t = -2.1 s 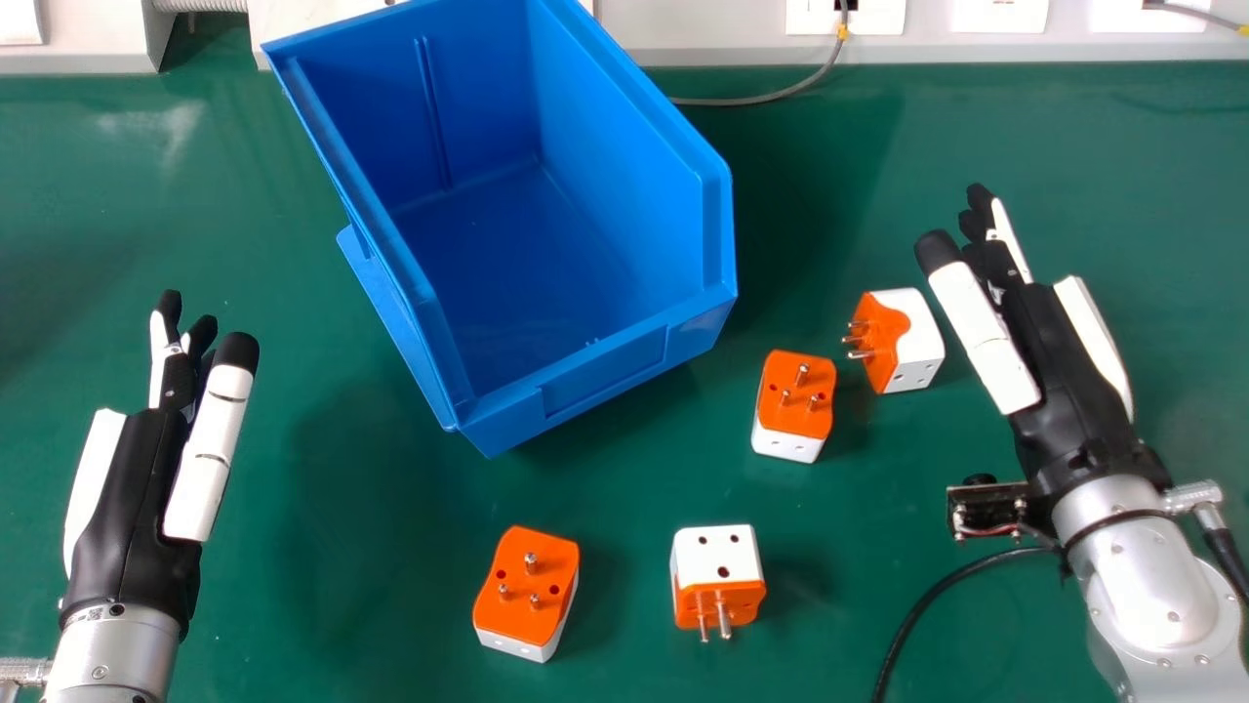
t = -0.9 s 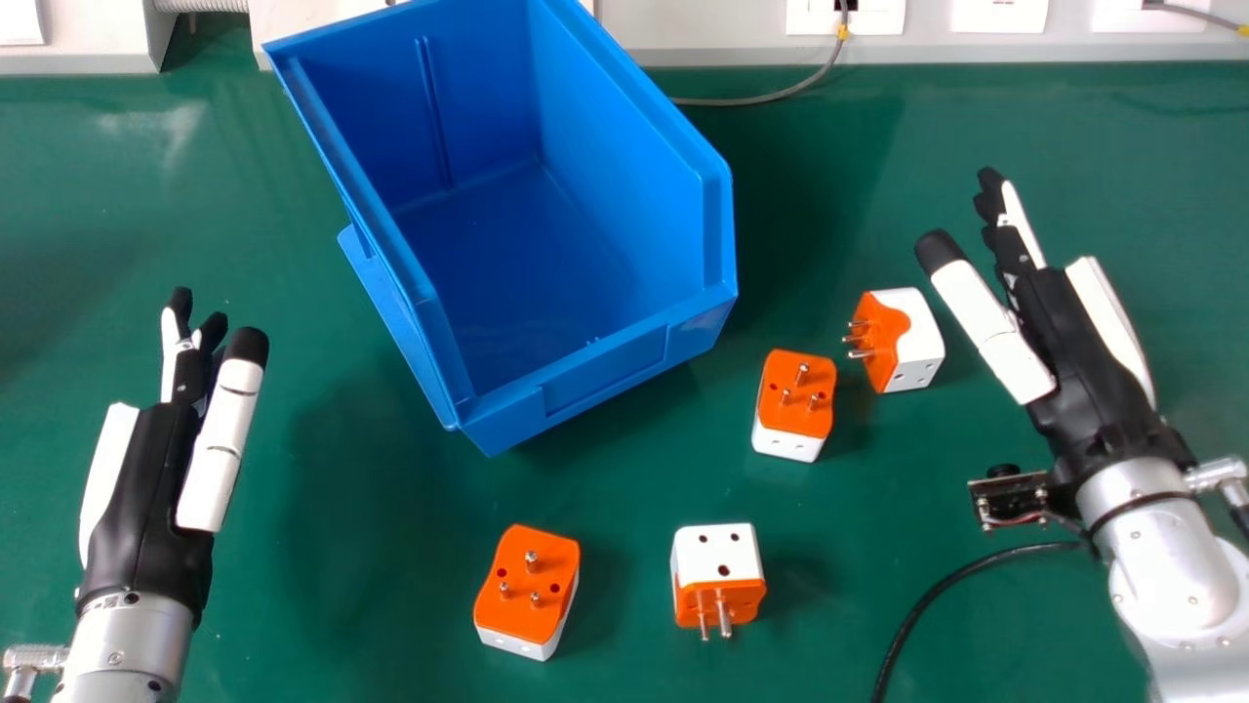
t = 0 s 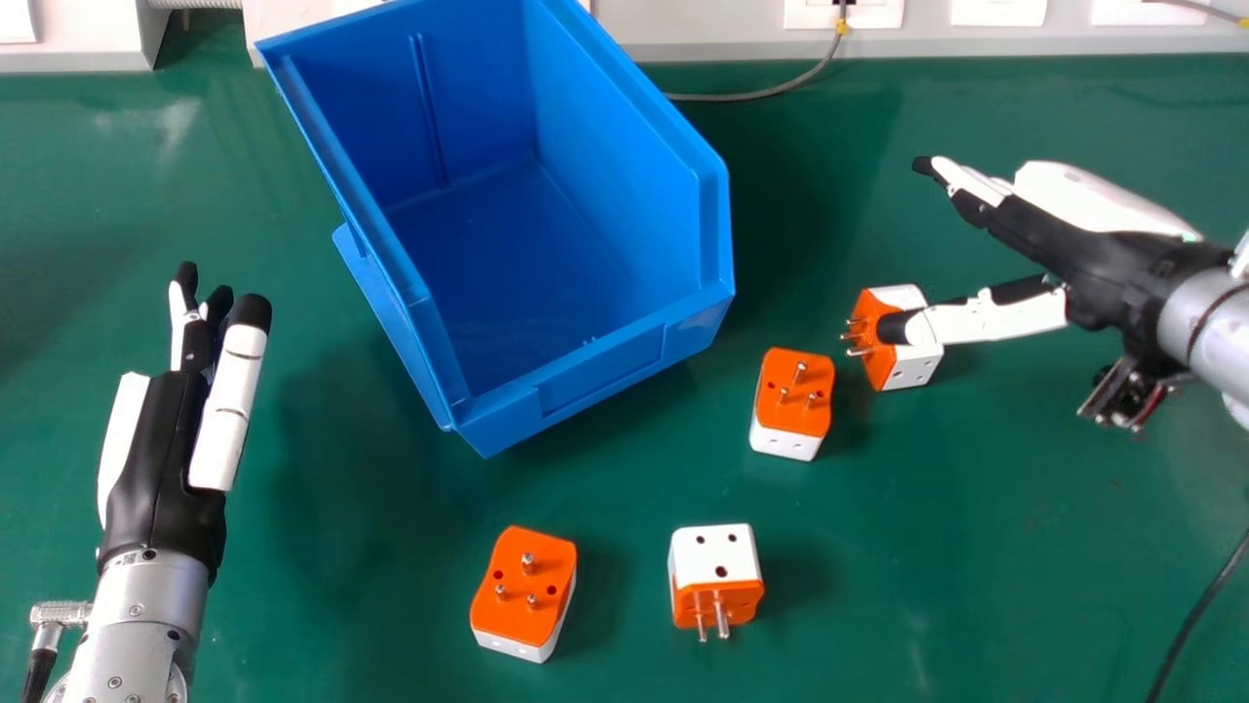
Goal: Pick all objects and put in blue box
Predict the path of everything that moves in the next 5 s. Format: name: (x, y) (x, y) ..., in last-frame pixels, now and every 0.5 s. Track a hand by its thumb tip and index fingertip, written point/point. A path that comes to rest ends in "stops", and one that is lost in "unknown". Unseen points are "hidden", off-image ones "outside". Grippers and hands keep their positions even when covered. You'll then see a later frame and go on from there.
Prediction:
orange and white plug adapter: (896, 338) (896, 338) (896, 338) (896, 338) (896, 338) (896, 338) (896, 338) (896, 338) (899, 341) (904, 335) (909, 256)
left robot hand: (254, 305)/(224, 293) (244, 297)/(215, 285) (233, 297)/(208, 286) (229, 300)/(212, 290) (221, 305)/(207, 294) (214, 310)/(203, 297) (208, 317)/(199, 302) (208, 320)/(199, 305) (209, 320)/(201, 305) (209, 319)/(201, 303) (212, 305)/(203, 291)
right robot hand: (886, 330)/(919, 166) (922, 386)/(904, 190) (946, 411)/(886, 213) (928, 425)/(860, 239) (925, 430)/(856, 253) (922, 435)/(852, 268) (923, 429)/(845, 270) (923, 403)/(848, 279) (924, 394)/(857, 288) (928, 393)/(865, 278) (919, 323)/(879, 198)

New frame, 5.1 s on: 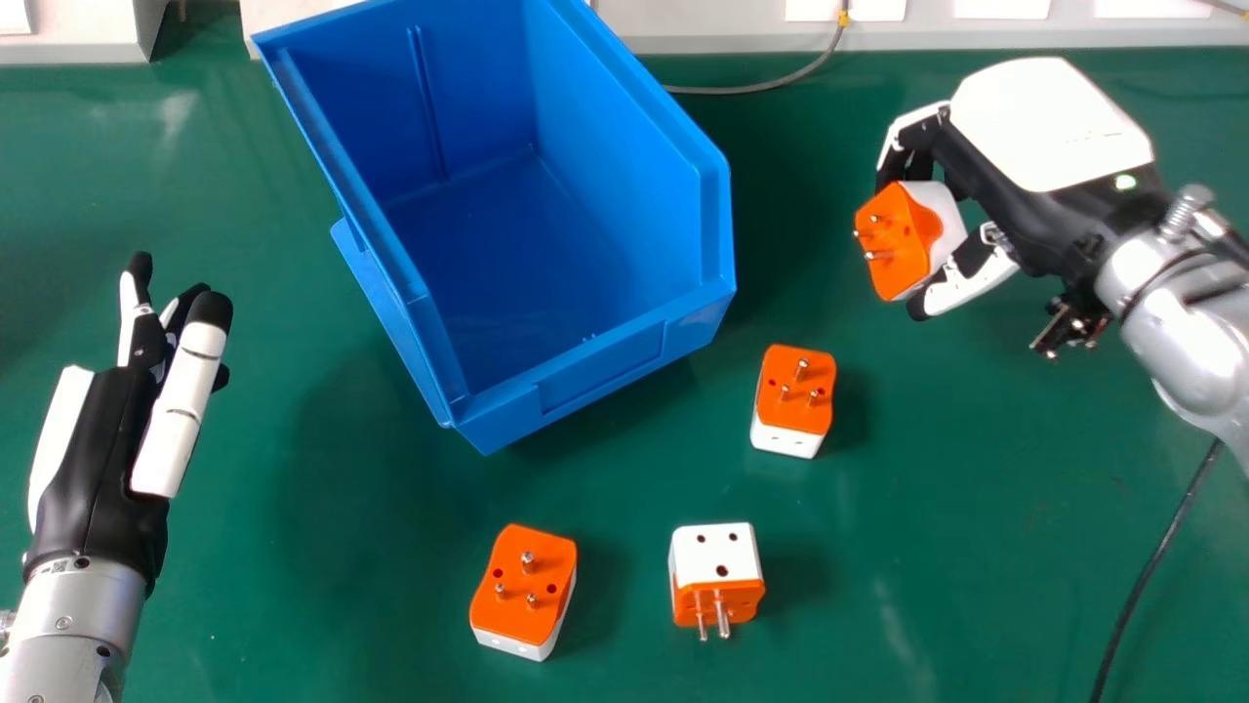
orange and white plug adapter: (909, 240) (822, 310) (725, 357) (613, 279) (534, 201) (532, 217) (530, 233) (528, 252) (523, 283) (517, 314) (515, 326)
left robot hand: (213, 303)/(203, 289) (222, 294)/(209, 281) (234, 285)/(215, 273) (245, 280)/(218, 269) (254, 279)/(225, 267) (264, 276)/(238, 264) (275, 274)/(251, 260) (283, 271)/(262, 257) (284, 267)/(263, 255) stops
right robot hand: (917, 309)/(882, 182) (829, 382)/(789, 248) (737, 432)/(688, 292) (635, 349)/(575, 216) (557, 268)/(495, 140) (553, 283)/(493, 155) (550, 297)/(491, 170) (550, 308)/(494, 168) (570, 304)/(513, 98) (589, 300)/(533, 28) (652, 335)/(633, 42)

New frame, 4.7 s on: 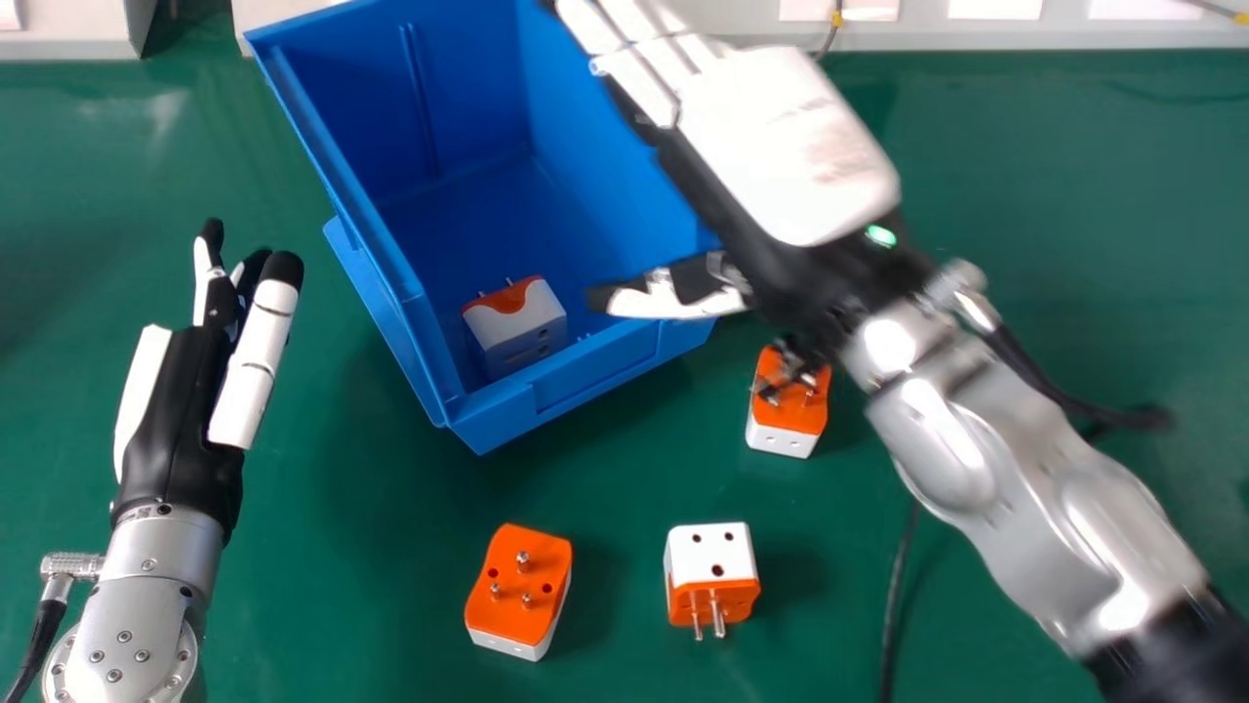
orange and white plug adapter: (792, 404) (792, 404) (792, 404) (792, 404) (789, 401) (781, 392) (781, 396) (785, 380) (788, 354) (797, 366) (825, 373)
left robot hand: (285, 262)/(265, 252) (276, 260)/(253, 251) (270, 259)/(245, 249) (267, 258)/(242, 247) (262, 259)/(236, 248) (260, 262)/(232, 252) (260, 257)/(231, 245) stops
right robot hand: (597, 299)/(541, 0) (689, 359)/(694, 70) (750, 422)/(790, 153) (760, 476)/(791, 243) (759, 489)/(777, 283) (755, 473)/(763, 277) (757, 476)/(750, 294) (769, 440)/(753, 298) (788, 408)/(761, 297) (797, 428)/(771, 308) (825, 440)/(798, 315)

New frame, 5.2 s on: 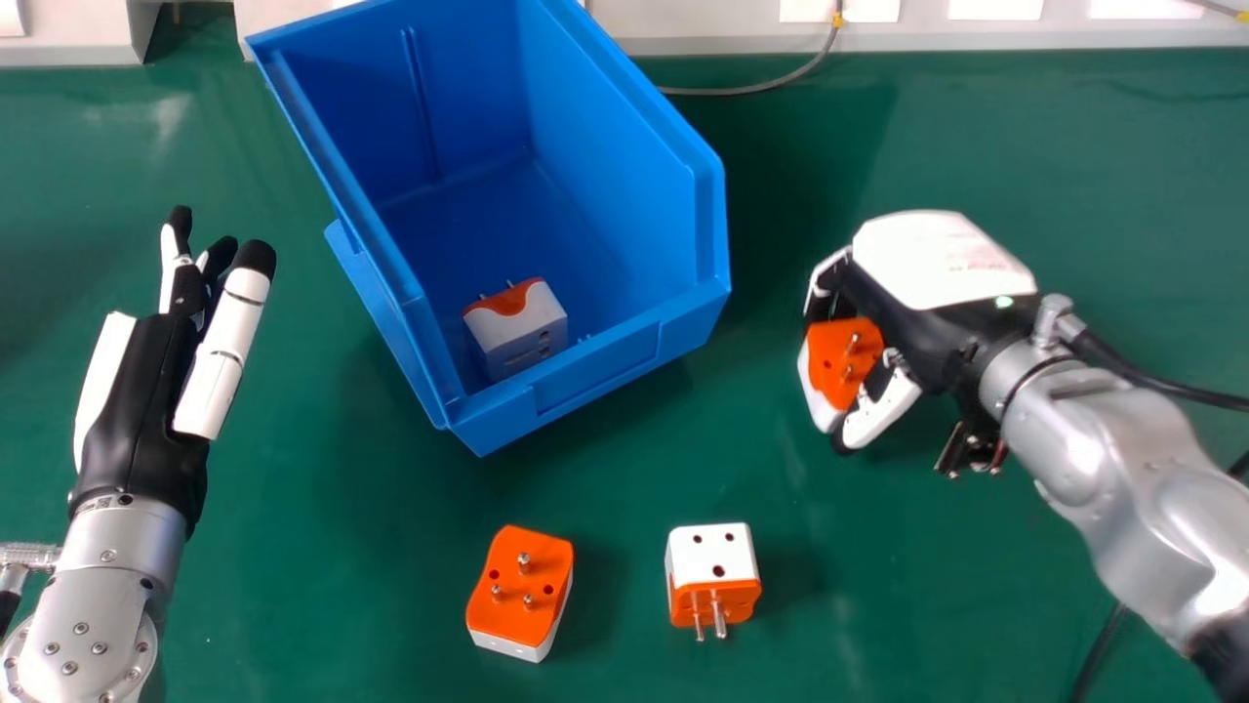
orange and white plug adapter: (841, 375) (824, 374) (724, 373) (573, 283) (518, 238) (501, 235) (505, 242) (508, 236) (486, 182) (480, 190) (479, 194)
right robot hand: (841, 443)/(814, 316) (826, 456)/(784, 313) (728, 467)/(669, 309) (581, 369)/(520, 220) (531, 316)/(470, 177) (521, 308)/(457, 176) (522, 311)/(464, 185) (515, 313)/(463, 170) (472, 292)/(427, 62) (503, 314)/(479, 47) (619, 451)/(621, 150)

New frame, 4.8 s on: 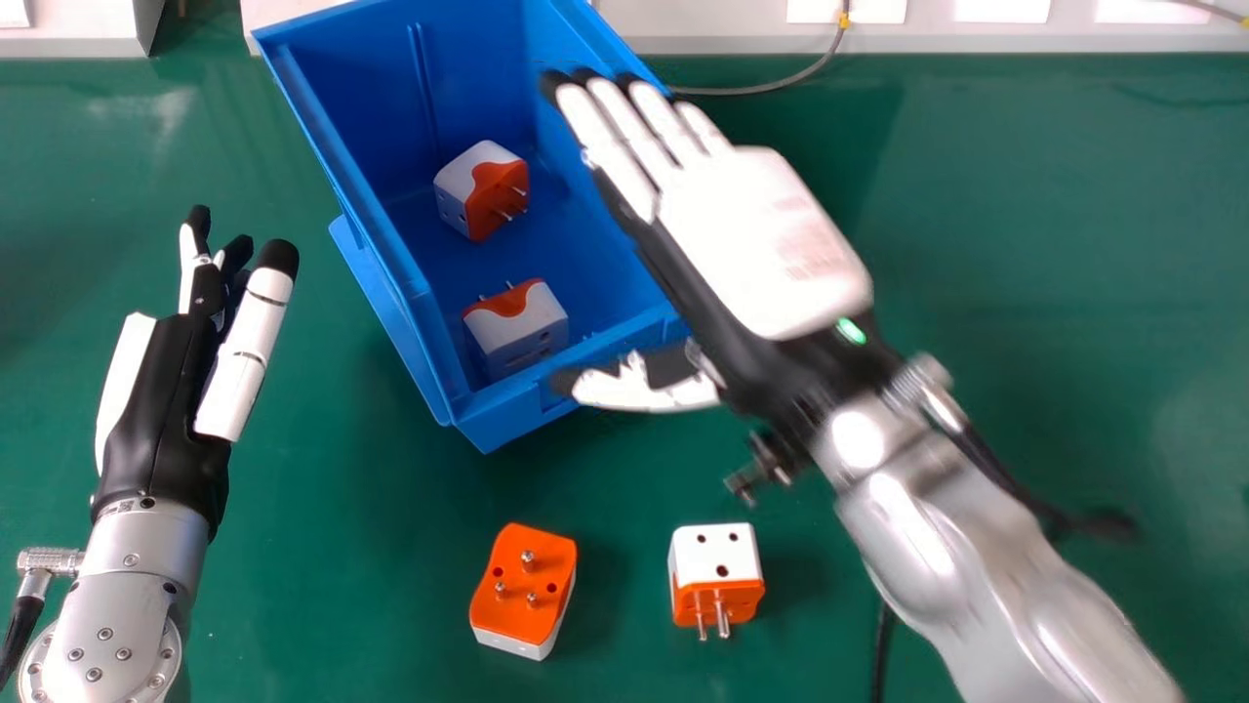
orange and white plug adapter: (714, 576) (714, 576) (714, 576) (713, 575) (701, 577) (694, 566) (705, 570) (709, 570) (720, 580) (726, 484) (634, 334)
right robot hand: (560, 383)/(550, 82) (706, 555)/(728, 252) (706, 641)/(703, 370) (698, 673)/(671, 435) (692, 664)/(656, 443) (686, 654)/(630, 459) (701, 648)/(653, 523) (704, 654)/(658, 523) (706, 670)/(667, 533) (697, 584)/(673, 430) (605, 439)/(582, 275)

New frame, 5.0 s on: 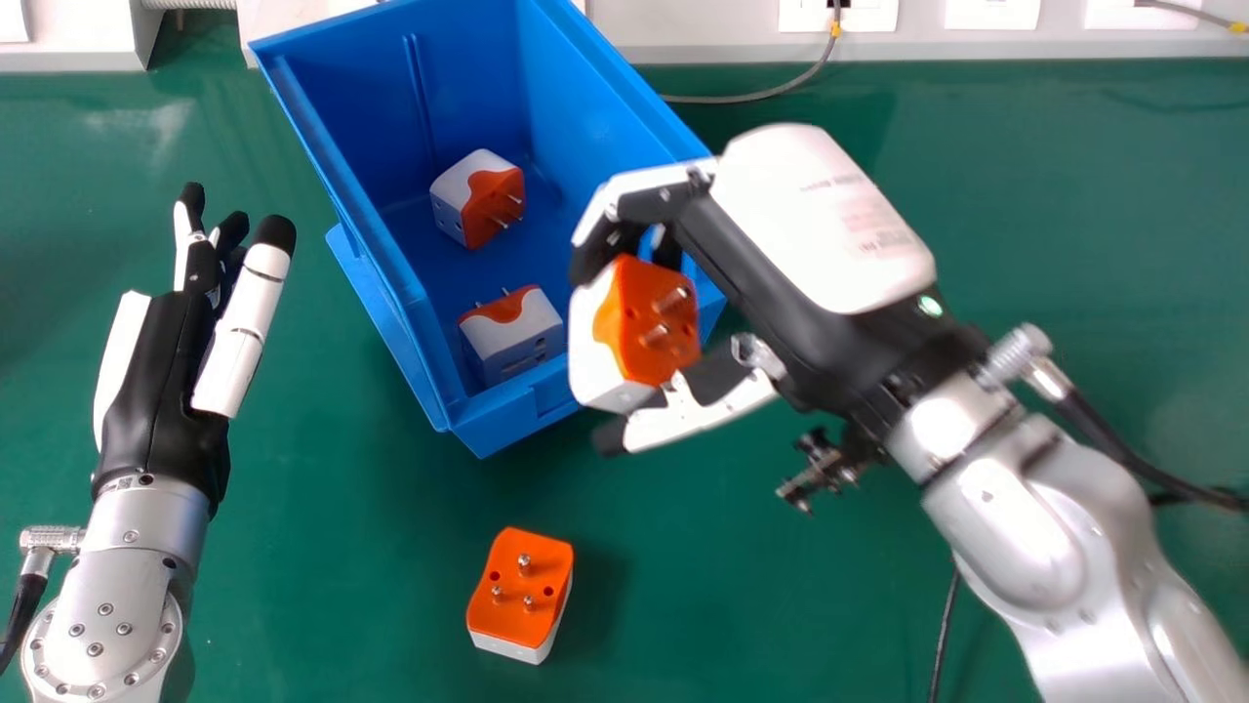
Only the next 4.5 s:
orange and white plug adapter: (634, 334) (528, 194) (478, 178) (484, 208) (502, 242) (519, 275) (556, 272) (580, 264) stops
left robot hand: (277, 227)/(240, 219) (280, 230)/(240, 222) (284, 226)/(242, 216) (288, 225)/(244, 214) (292, 225)/(247, 214) (297, 225)/(250, 213) (300, 222)/(255, 212) (305, 221)/(259, 211) stops
right robot hand: (605, 439)/(582, 275) (509, 291)/(477, 140) (474, 268)/(435, 137) (482, 294)/(443, 170) (497, 325)/(459, 205) (511, 355)/(476, 240) (484, 344)/(463, 212) (461, 335)/(443, 181) (455, 315)/(442, 144) (461, 284)/(459, 85)

